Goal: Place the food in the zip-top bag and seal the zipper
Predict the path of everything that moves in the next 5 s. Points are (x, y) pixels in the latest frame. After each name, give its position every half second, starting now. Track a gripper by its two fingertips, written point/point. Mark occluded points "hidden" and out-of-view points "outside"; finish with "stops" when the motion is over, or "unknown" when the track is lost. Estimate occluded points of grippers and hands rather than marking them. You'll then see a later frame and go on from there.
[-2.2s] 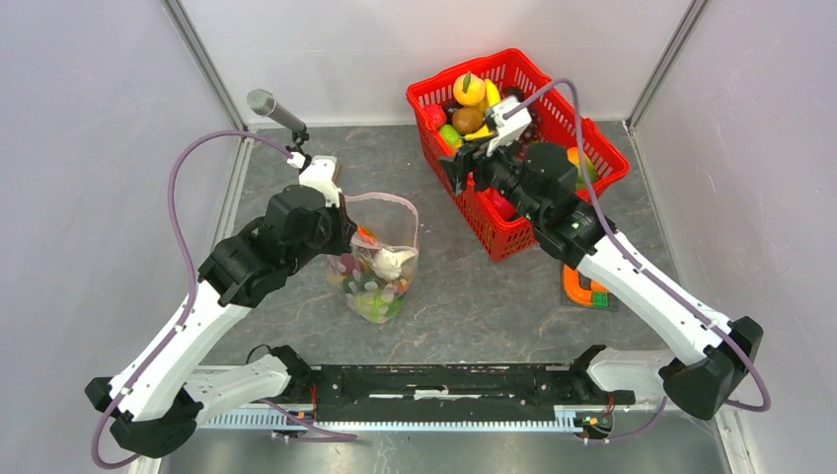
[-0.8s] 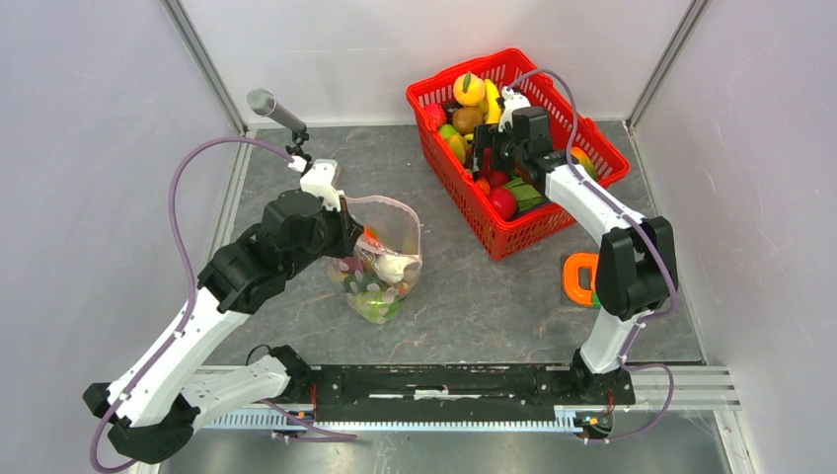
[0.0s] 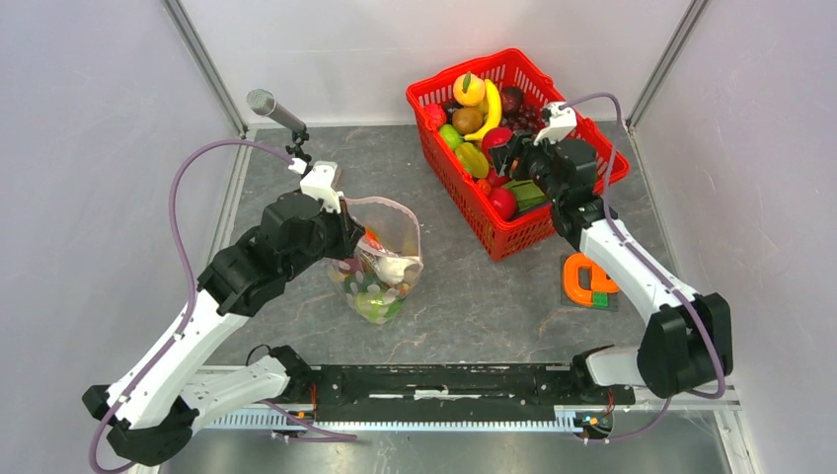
clear zip-top bag with food: (375, 258) (375, 258) (375, 258) (375, 258) (374, 258) (374, 258) (377, 259) (388, 263) (394, 266) (392, 266) (395, 259)
red apple: (498, 143) (470, 162) (409, 215) (389, 227) (387, 237) (387, 237) (391, 239) (404, 247) (411, 254) stops
robot's left gripper: (362, 228)/(362, 228) (362, 229)/(362, 229) (362, 228)/(362, 228) (360, 229)/(360, 229) (359, 229)/(359, 229) (358, 229)/(358, 229) (366, 231)/(366, 231) (382, 240)/(382, 240) (385, 243)/(385, 243) (387, 243)/(387, 243) (361, 221)/(388, 236)
robot's right gripper: (492, 149)/(514, 147) (464, 175)/(480, 162) (412, 231)/(421, 205) (389, 236)/(403, 204) (405, 218)/(428, 183) (408, 237)/(431, 204) (415, 246)/(436, 209) (405, 200)/(428, 163) (401, 233)/(411, 196) (390, 212)/(392, 205) (413, 202)/(413, 202)

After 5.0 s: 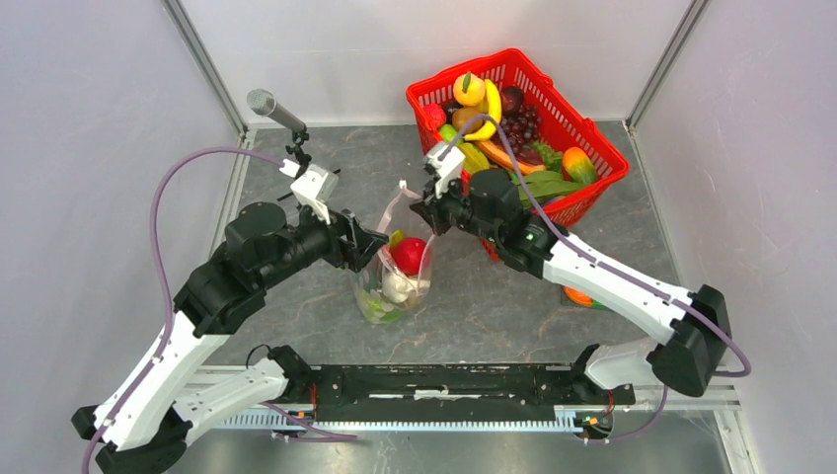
clear zip-top bag with food: (395, 259) (425, 227) (433, 219) (433, 219) (434, 219) (423, 227) (408, 252) (409, 270) (418, 284) stops
red apple: (411, 255) (436, 233) (443, 227) (443, 227) (441, 228) (426, 238) (417, 261) (418, 282) (422, 301) stops
robot's left gripper: (361, 221)/(388, 236) (372, 239)/(398, 259) (384, 242)/(410, 262) (400, 232)/(420, 246) (409, 237)/(410, 237) (388, 236)/(388, 236) (381, 242)/(381, 242) (388, 266)/(388, 266) stops
robot's right gripper: (413, 202)/(413, 202) (448, 181)/(448, 181) (451, 178)/(451, 178) (451, 178)/(451, 178) (450, 180)/(450, 180) (438, 178)/(452, 176) (465, 199)/(492, 165) (470, 246)/(482, 211) (469, 274)/(467, 243) (470, 267)/(468, 253) (469, 264)/(468, 258)

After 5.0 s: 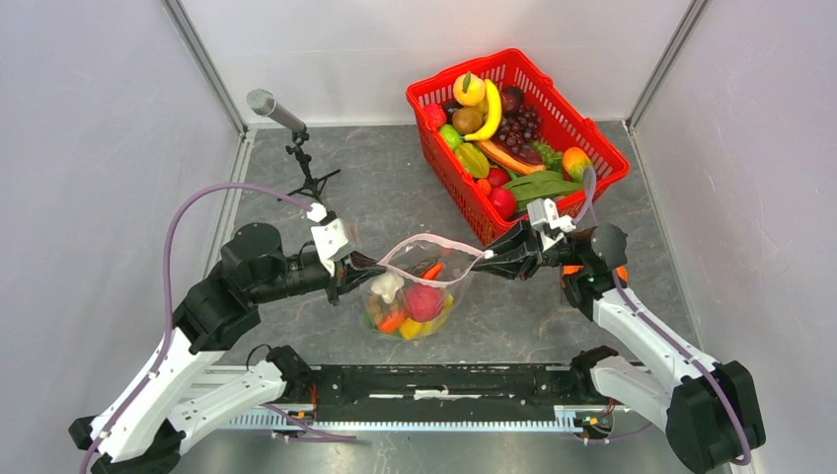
red apple: (422, 301) (421, 300) (421, 300) (421, 298) (424, 290) (430, 280) stops
robot's left gripper: (386, 266)/(386, 266) (384, 265)/(384, 265) (384, 265)/(384, 265) (384, 265)/(384, 265) (371, 252)/(373, 254) (380, 209)/(405, 246) (451, 199)/(463, 238) (479, 211)/(491, 251) (489, 222)/(495, 245) (490, 232)/(492, 239) (489, 229)/(492, 244)
robot's right gripper: (469, 265)/(468, 257) (468, 267)/(467, 258) (469, 265)/(467, 255) (467, 262)/(467, 260) (468, 247)/(468, 247) stops

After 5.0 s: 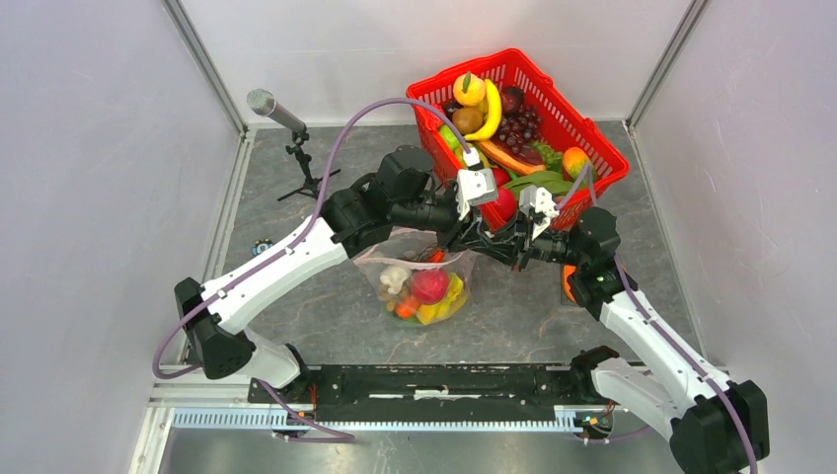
clear zip-top bag with food: (421, 272) (420, 271) (420, 271) (420, 274) (421, 277) (419, 279) (420, 280) (423, 279) (434, 268) (435, 260) (433, 255)
red apple: (430, 285) (430, 285) (430, 285) (429, 284) (429, 283) (429, 282) (430, 283) (433, 282) (440, 267) (442, 259) (441, 255)
robot's left gripper: (489, 230)/(492, 243) (490, 227)/(493, 244) (487, 233)/(488, 239) (483, 235)/(484, 236) (462, 237)/(463, 239) (441, 240)/(441, 242) (446, 246)/(446, 247) (445, 243)/(446, 244) (411, 242)/(412, 244) (384, 237)/(385, 238) (357, 225)/(382, 245)
robot's right gripper: (470, 244)/(470, 244) (469, 243)/(469, 243) (469, 243)/(469, 243) (469, 242)/(469, 242) (470, 241)/(470, 241) (469, 250)/(471, 237) (464, 248)/(467, 221) (461, 237)/(461, 237) (473, 218)/(473, 218) (474, 210)/(474, 210) (473, 207)/(473, 207)

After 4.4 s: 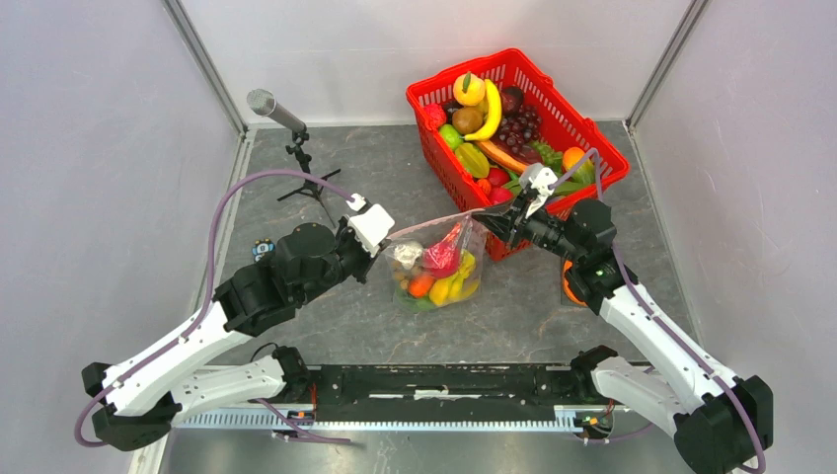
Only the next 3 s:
clear zip-top bag with food: (435, 261) (434, 256) (427, 246) (407, 235) (402, 296) (402, 316) (402, 316)
red apple: (442, 259) (441, 255) (432, 245) (405, 238) (397, 318) (396, 343) (396, 343)
robot's left gripper: (387, 237)/(388, 238) (361, 227)/(382, 244) (319, 210)/(361, 229) (298, 198)/(344, 212) (311, 197)/(356, 212) (331, 200)/(373, 212) (296, 209)/(334, 201)
robot's right gripper: (474, 211)/(474, 211) (473, 207)/(473, 207) (452, 191)/(452, 191) (419, 169)/(419, 169) (434, 300)/(433, 265) (467, 221)/(500, 195) (575, 176)/(623, 178)

